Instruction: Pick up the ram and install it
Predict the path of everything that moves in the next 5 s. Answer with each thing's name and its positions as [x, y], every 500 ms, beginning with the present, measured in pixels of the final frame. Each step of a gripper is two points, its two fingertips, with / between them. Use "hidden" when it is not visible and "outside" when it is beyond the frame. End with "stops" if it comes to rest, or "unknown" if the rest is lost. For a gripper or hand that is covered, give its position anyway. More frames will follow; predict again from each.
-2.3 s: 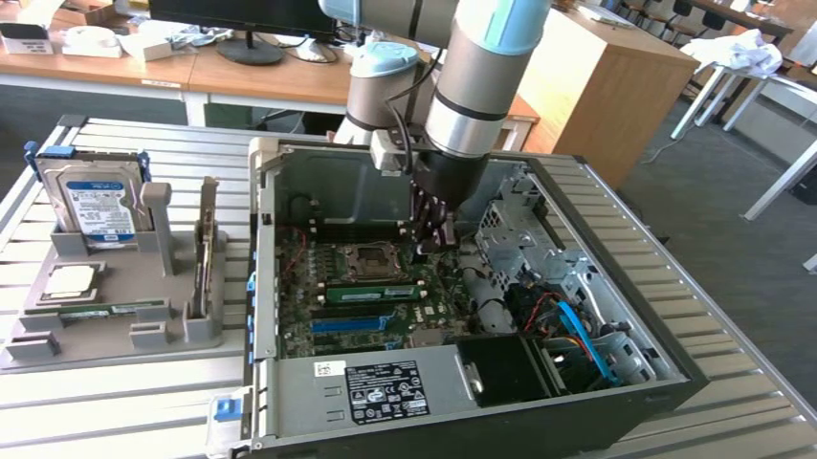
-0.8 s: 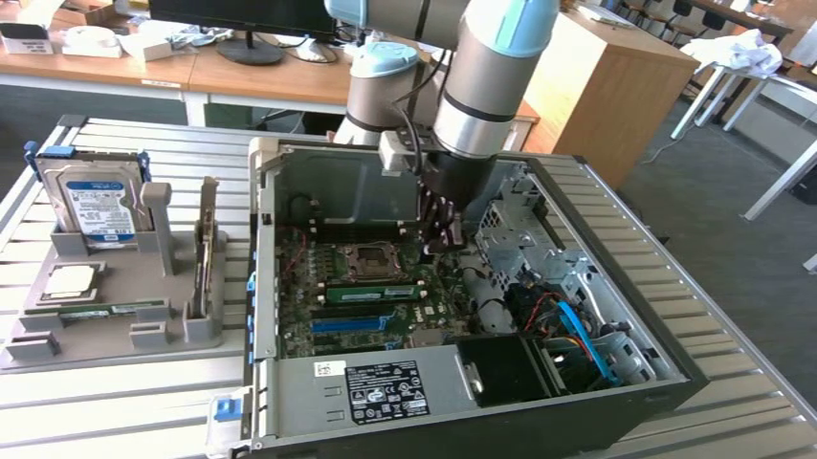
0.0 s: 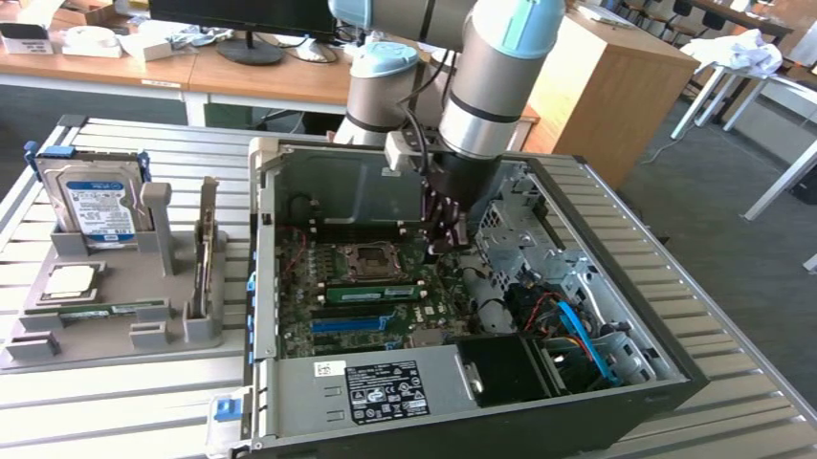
gripper: [428, 262]/[428, 262] [431, 262]/[431, 262] [433, 262]/[433, 262] [432, 262]/[433, 263] [432, 265]/[432, 265] [431, 268]/[431, 268] [430, 271]/[430, 271] [429, 273]/[429, 273] [428, 275]/[428, 275] stops

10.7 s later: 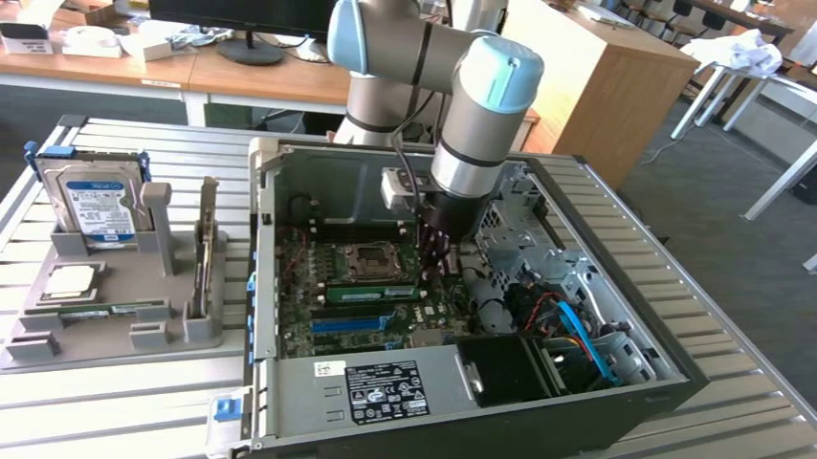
gripper: [423, 286]/[423, 287] [422, 287]/[422, 287] [422, 288]/[422, 288] [422, 288]/[422, 288] [423, 286]/[423, 286] [425, 280]/[425, 280] [426, 277]/[426, 277] [424, 277]/[424, 277] [413, 277]/[413, 278] [402, 278]/[402, 278] [390, 278]/[390, 278]

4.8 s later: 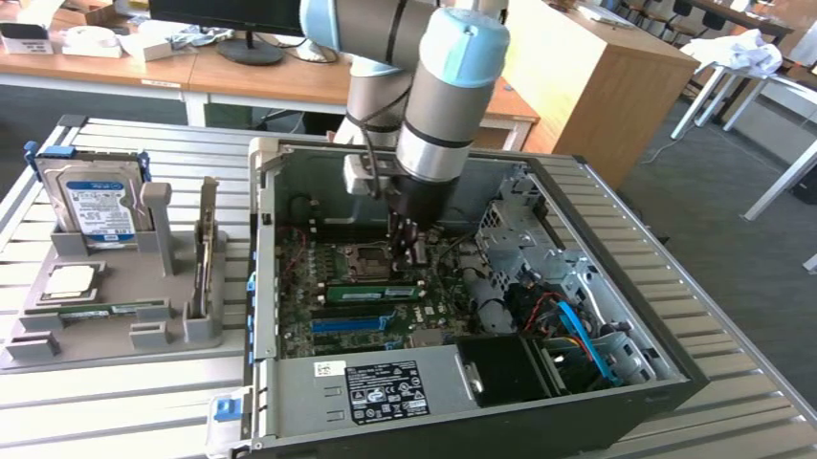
gripper: [395, 278]/[395, 278] [384, 278]/[384, 278] [374, 278]/[374, 279] [366, 279]/[366, 279] [362, 279]/[362, 279] stops

